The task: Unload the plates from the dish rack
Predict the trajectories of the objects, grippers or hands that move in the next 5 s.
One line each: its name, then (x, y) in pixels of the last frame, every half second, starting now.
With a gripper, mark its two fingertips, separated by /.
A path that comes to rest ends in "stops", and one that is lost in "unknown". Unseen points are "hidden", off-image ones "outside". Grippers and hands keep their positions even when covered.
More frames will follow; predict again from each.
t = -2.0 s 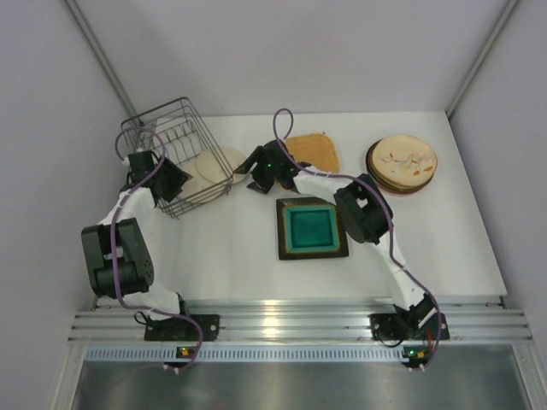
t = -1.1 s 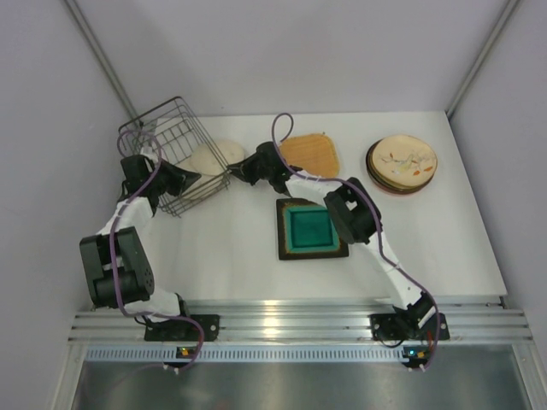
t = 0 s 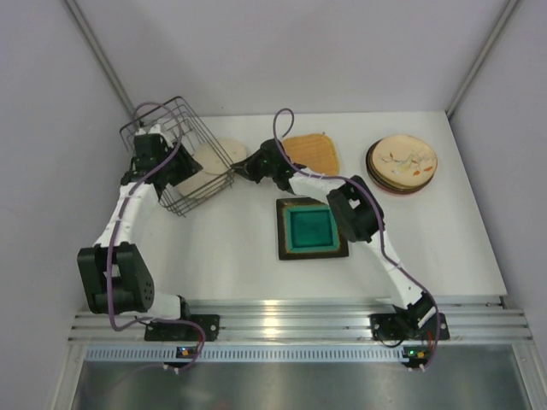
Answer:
wire dish rack: (176, 155) (179, 155) (179, 155) (165, 169) (162, 177) (162, 182) (161, 188) (162, 192) (162, 192) (162, 193) (160, 197)
round woven plate with cream underside: (220, 157) (221, 161) (226, 164) hidden (214, 179) (212, 178) (208, 177) (206, 176) (207, 171) (211, 165) (214, 163)
round cream plate: (195, 176) (197, 177) (196, 178) (185, 190) (184, 199) (183, 206) (182, 214) (181, 222) (181, 224) (181, 225) (179, 230)
robot's left gripper: (191, 174)/(201, 168) (195, 173)/(208, 174) (214, 182)/(224, 187) (221, 188)/(221, 188) (217, 191)/(217, 191) (215, 200)/(215, 200) (215, 201)/(215, 201) (215, 203)/(215, 203) (216, 203)/(216, 203) (216, 202)/(216, 202) (216, 207)/(216, 207)
robot's right gripper: (235, 170)/(235, 170) (243, 178)/(243, 178) (246, 181)/(246, 181) (246, 181)/(246, 181) (238, 172)/(247, 181) (239, 170)/(247, 181) (226, 156)/(231, 167) (221, 170)/(227, 179) (223, 167)/(224, 170) (227, 157)/(227, 157) (233, 165)/(233, 165)

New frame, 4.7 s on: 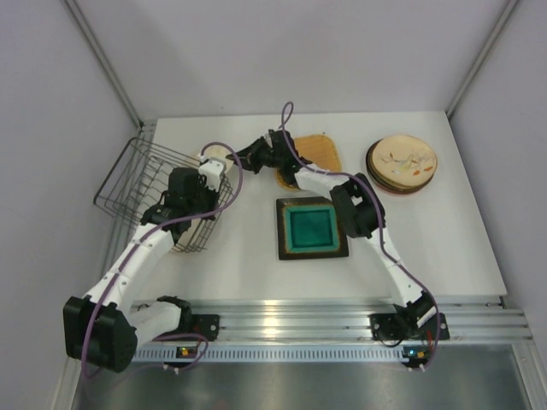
wire dish rack: (162, 194) (158, 200) (158, 200) (159, 196) (161, 186) (164, 181) (164, 181) (167, 185) stops
round woven plate with cream underside: (214, 162) (214, 163) (236, 152) (246, 143) (273, 143) (310, 171) (309, 165) (307, 154) (311, 154) (312, 159) (311, 161)
round cream plate: (181, 225) (177, 234) (178, 234) (183, 229) (189, 216) (192, 208) (193, 208) (193, 212) stops
robot's left gripper: (216, 204)/(216, 204) (213, 207)/(213, 207) (211, 205)/(211, 205) (217, 198)/(217, 198) (220, 176)/(220, 176) (226, 169)/(226, 169) (225, 168)/(228, 168) (214, 185)/(236, 179) (185, 170)/(210, 157) (166, 178)/(191, 163) (158, 189)/(181, 171)
robot's right gripper: (229, 159)/(229, 159) (233, 162)/(233, 162) (242, 151)/(242, 152) (259, 133)/(259, 133) (277, 122)/(278, 122) (304, 176)/(305, 175) (312, 163)/(312, 163) (297, 159)/(297, 158) (296, 165)/(299, 161) (277, 162)/(300, 150) (213, 156)/(228, 146)

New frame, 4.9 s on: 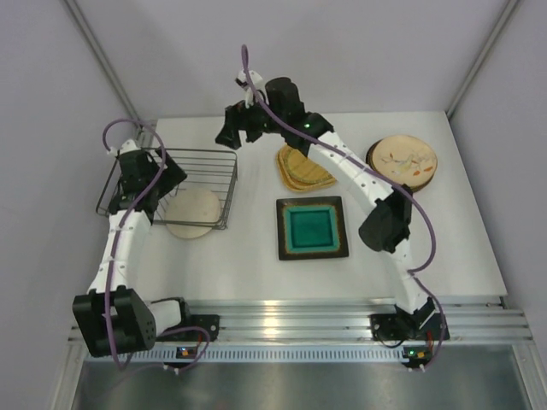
robot's left gripper: (159, 189)/(182, 171) (178, 197)/(194, 184) (220, 210)/(230, 207) (220, 206)/(230, 206) (203, 194)/(221, 188) (190, 235)/(198, 217) (190, 259)/(193, 241) (193, 253)/(193, 242) (189, 237)/(189, 237) (187, 228)/(187, 228) (179, 221)/(184, 208)
robot's right gripper: (217, 140)/(235, 128) (211, 181)/(220, 178) (218, 171)/(232, 168) (226, 178)/(241, 174) (226, 185)/(239, 179) (225, 177)/(239, 170) (232, 169)/(246, 164) (236, 173)/(250, 168) (236, 175)/(249, 170) (235, 179)/(246, 174) (203, 187)/(212, 176)

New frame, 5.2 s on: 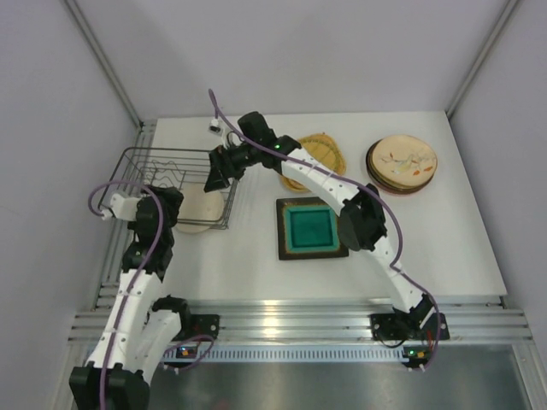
wire dish rack: (169, 186) (169, 186) (169, 186) (169, 181) (171, 176) (169, 170) (171, 166) (172, 166) stops
round cream plate: (197, 208) (197, 208) (197, 208) (196, 205) (196, 200) (190, 194) (193, 183) (201, 172) (205, 167) stops
robot's left gripper: (164, 211)/(173, 189) (182, 234)/(185, 210) (185, 222)/(185, 206) (185, 208)/(185, 206) (188, 203)/(188, 200) (181, 192)/(183, 187) (180, 187)/(186, 181) (183, 189)/(196, 184) (190, 198)/(203, 193) (243, 212)/(243, 212) (171, 202)/(171, 202)
robot's right gripper: (204, 191)/(215, 181) (218, 190)/(230, 182) (224, 189)/(236, 182) (228, 186)/(239, 179) (223, 175)/(234, 169) (228, 170)/(239, 165) (235, 169)/(246, 165) (240, 167)/(251, 163) (232, 140)/(248, 138) (220, 165)/(235, 165) (231, 165)/(233, 166)

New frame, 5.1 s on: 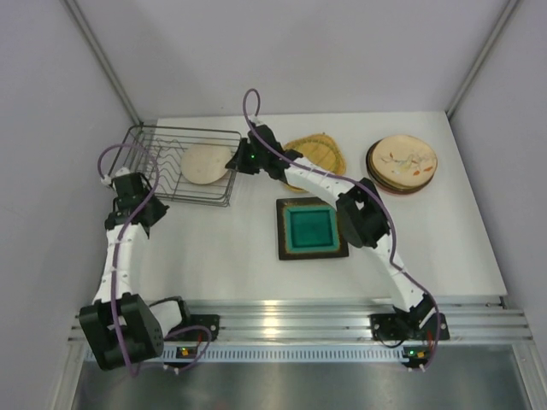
wire dish rack: (176, 165) (176, 166) (175, 166) (174, 166) (174, 166) (175, 169) (178, 160) (189, 146) (199, 146) (208, 146) (214, 150)
round cream plate: (206, 163) (206, 165) (206, 165) (205, 165) (204, 167) (203, 177) (205, 172) (216, 168) (227, 173) (236, 178) (217, 183)
robot's left gripper: (162, 210)/(162, 210) (141, 217)/(144, 203) (143, 198)/(143, 185) (144, 191)/(144, 191) (142, 190)/(142, 190) (142, 186)/(142, 186) (143, 175)/(143, 174) (149, 158)/(149, 158) (171, 154)/(171, 153) (173, 149)/(173, 148) (175, 139)/(175, 139)
robot's right gripper: (232, 167)/(234, 168) (231, 170)/(233, 171) (230, 171)/(233, 171) (230, 172)/(233, 172) (230, 172)/(233, 172) (231, 176)/(233, 177) (234, 175)/(237, 176) (242, 179)/(244, 180) (252, 183)/(255, 184) (227, 192)/(230, 192) (206, 255)/(206, 255)

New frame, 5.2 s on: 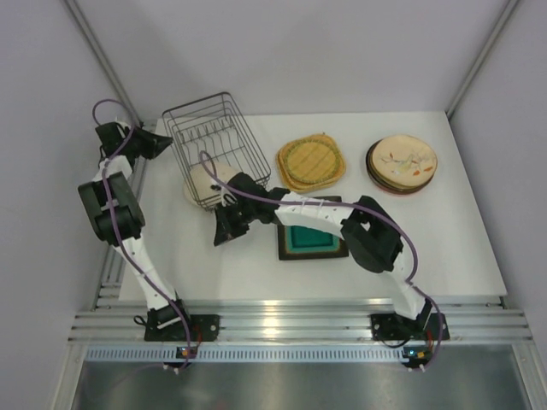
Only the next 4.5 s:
wire dish rack: (216, 151) (214, 151) (214, 152) (211, 154) (207, 157) (216, 151) (214, 162) (214, 172) (217, 168) (220, 168)
round cream plate: (211, 184) (209, 184) (210, 185) (209, 188) (206, 191) (206, 180) (200, 190) (199, 200) (207, 197) (209, 198)
robot's left gripper: (171, 140)/(171, 138) (156, 161)/(165, 143) (179, 189)/(186, 173) (184, 183)/(184, 182) (180, 180)/(181, 179) (184, 169)/(184, 168) (170, 185)/(177, 176) (137, 201)/(152, 179) (162, 203)/(162, 203) (180, 194)/(180, 194)
robot's right gripper: (215, 244)/(217, 244) (220, 205)/(230, 200) (223, 160)/(234, 157) (226, 169)/(236, 167) (228, 176)/(237, 174) (226, 191)/(236, 189) (210, 216)/(220, 212) (213, 224)/(225, 221) (219, 166)/(233, 166) (221, 181)/(236, 180)

